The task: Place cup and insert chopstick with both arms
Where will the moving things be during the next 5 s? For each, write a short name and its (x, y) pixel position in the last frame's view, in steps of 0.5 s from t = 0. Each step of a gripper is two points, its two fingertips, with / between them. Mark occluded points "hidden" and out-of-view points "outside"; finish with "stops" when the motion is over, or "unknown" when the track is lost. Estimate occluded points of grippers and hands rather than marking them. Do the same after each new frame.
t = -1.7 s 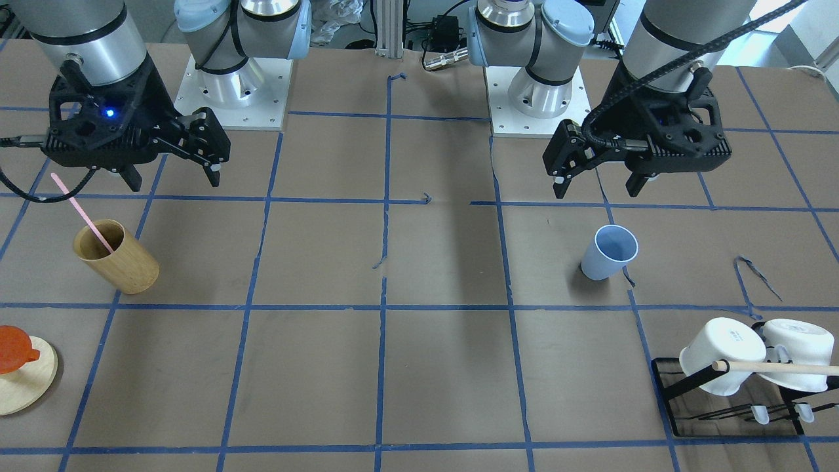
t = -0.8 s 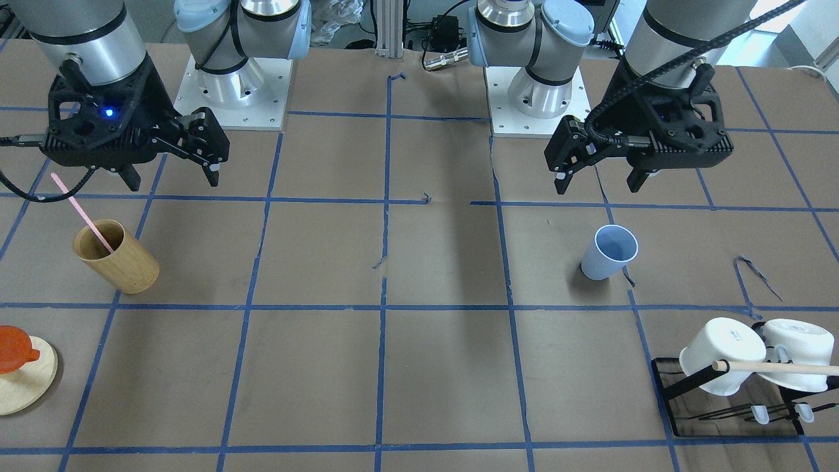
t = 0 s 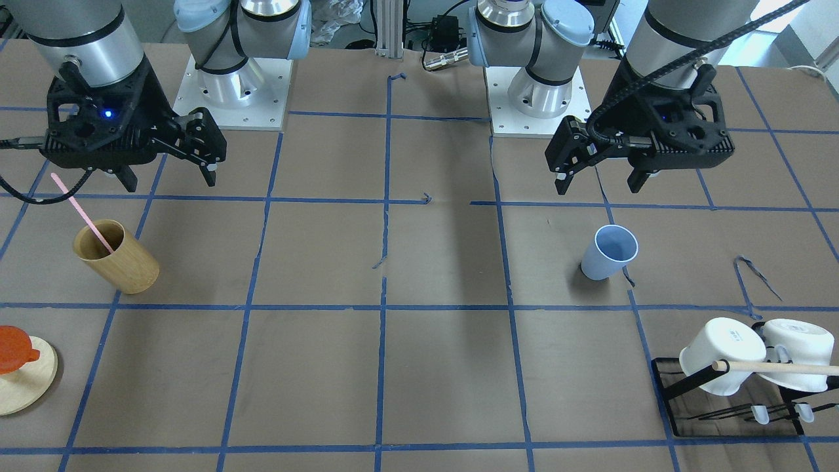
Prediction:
robot's left gripper: (629, 187)/(563, 190) (628, 189)/(562, 192) (628, 189)/(562, 192) (627, 190)/(562, 193) (629, 190)/(563, 193) (629, 190)/(563, 193) (628, 189)/(562, 192) (613, 202)/(556, 203) (620, 223)/(571, 223) (613, 238)/(570, 238) (592, 241)/(586, 241)
robot's right gripper: (209, 181)/(137, 186) (208, 181)/(136, 186) (208, 182)/(135, 186) (204, 182)/(132, 186) (204, 182)/(131, 186) (204, 182)/(131, 186) (205, 182)/(132, 187) (202, 185)/(129, 188) (202, 185)/(129, 189) (201, 185)/(127, 190) (193, 184)/(119, 191)

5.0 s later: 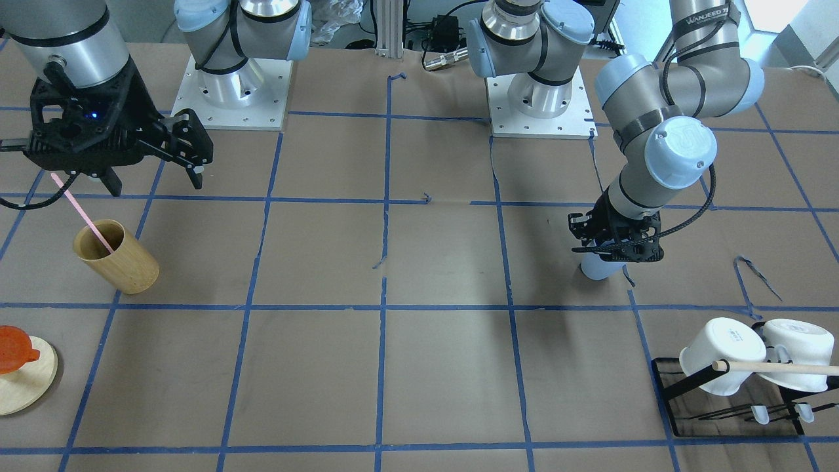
light blue cup: (608, 252) (546, 238) (484, 224) (422, 210) (405, 206) (392, 203) (380, 201) stops
pink chopstick: (93, 227) (93, 227) (93, 227) (93, 227) (93, 227) (92, 228) (91, 228) (81, 220) (71, 207) (100, 184) (134, 159)
robot's left gripper: (592, 241)/(588, 241) (590, 239)/(587, 239) (495, 225)/(493, 225) (404, 201)/(402, 202) (368, 184)/(366, 184) (367, 192)/(364, 192) (376, 197)/(351, 198) (434, 228)/(381, 229) (539, 212)/(480, 212) (593, 171)/(533, 175) (603, 170)/(541, 174)
robot's right gripper: (191, 185)/(117, 191) (127, 182)/(54, 190) (94, 178)/(30, 191) (97, 188)/(37, 201) (101, 190)/(49, 201) (90, 193)/(61, 199) (78, 190)/(72, 192) (67, 181)/(63, 182) (53, 166)/(49, 167) (29, 133)/(25, 134) (68, 103)/(63, 103)

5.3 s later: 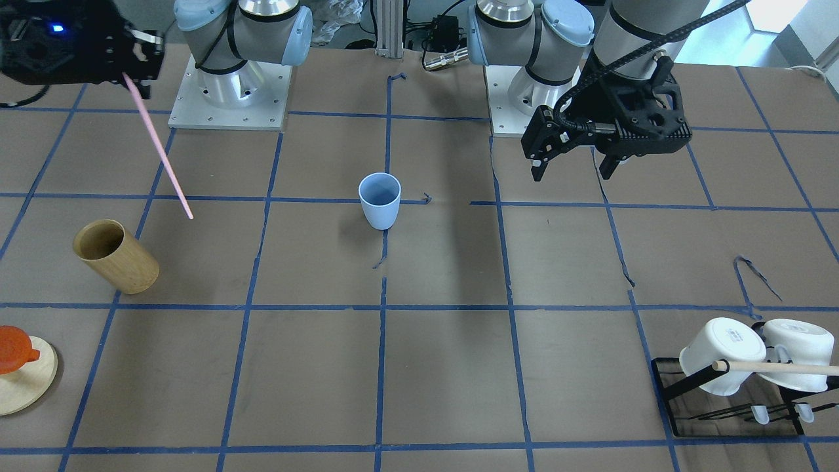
pink chopstick: (156, 143) (288, 142) (352, 144) (370, 147) (377, 155) (380, 167) (383, 170) stops
robot's right gripper: (163, 93)/(159, 93) (317, 88)/(313, 88) (352, 95)/(349, 94) (373, 100)/(370, 100) (376, 107)/(372, 107) (379, 128)/(376, 127) (380, 135)/(376, 134) (387, 135)/(368, 134) (386, 150)/(345, 149) (354, 153)/(294, 155) (262, 147)/(191, 150)

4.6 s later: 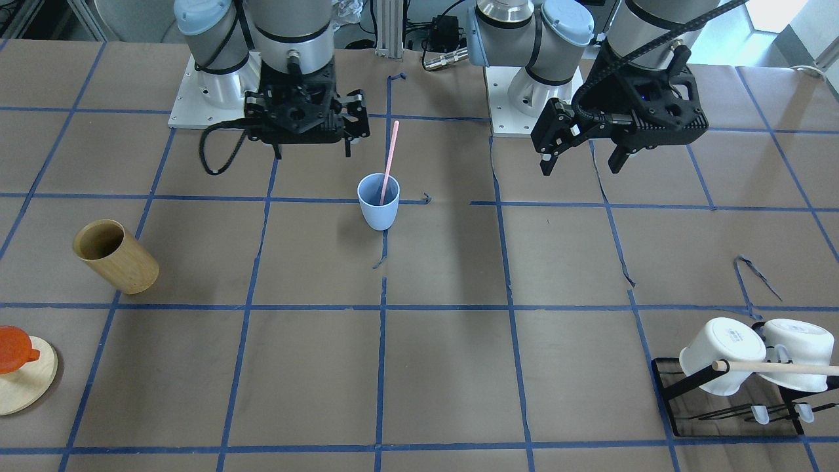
robot's right gripper: (334, 152)/(272, 154) (244, 147)/(172, 151) (210, 152)/(135, 156) (202, 161)/(124, 165) (190, 165)/(113, 167) (197, 161)/(122, 163) stops

